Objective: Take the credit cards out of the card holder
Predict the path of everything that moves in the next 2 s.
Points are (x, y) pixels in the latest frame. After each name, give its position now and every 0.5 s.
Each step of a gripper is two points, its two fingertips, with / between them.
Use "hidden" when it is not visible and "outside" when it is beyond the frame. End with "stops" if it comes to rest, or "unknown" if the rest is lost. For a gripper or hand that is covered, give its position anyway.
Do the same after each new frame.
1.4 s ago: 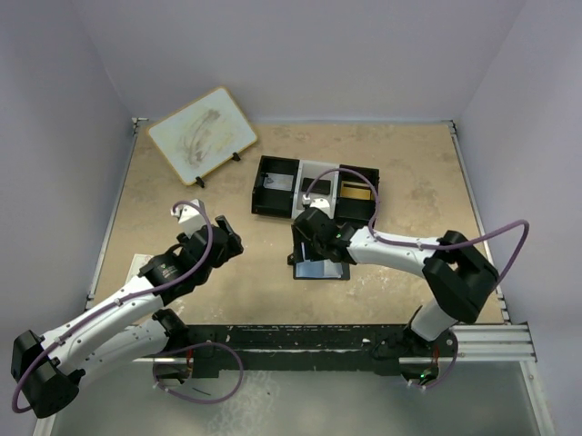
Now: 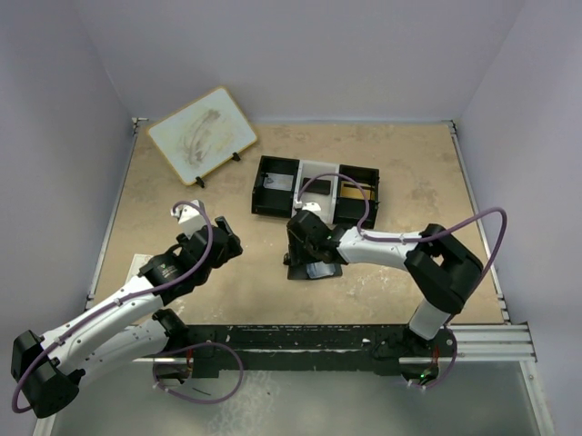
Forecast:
robot's left gripper: (216, 248)/(237, 238) (216, 249)/(237, 238) (218, 249)/(238, 239) (218, 249)/(238, 238) (187, 224)/(211, 210)
robot's right gripper: (292, 257)/(308, 255) (295, 260)/(306, 259) (303, 261)/(303, 261) (298, 256)/(312, 256) (377, 179)/(407, 188)

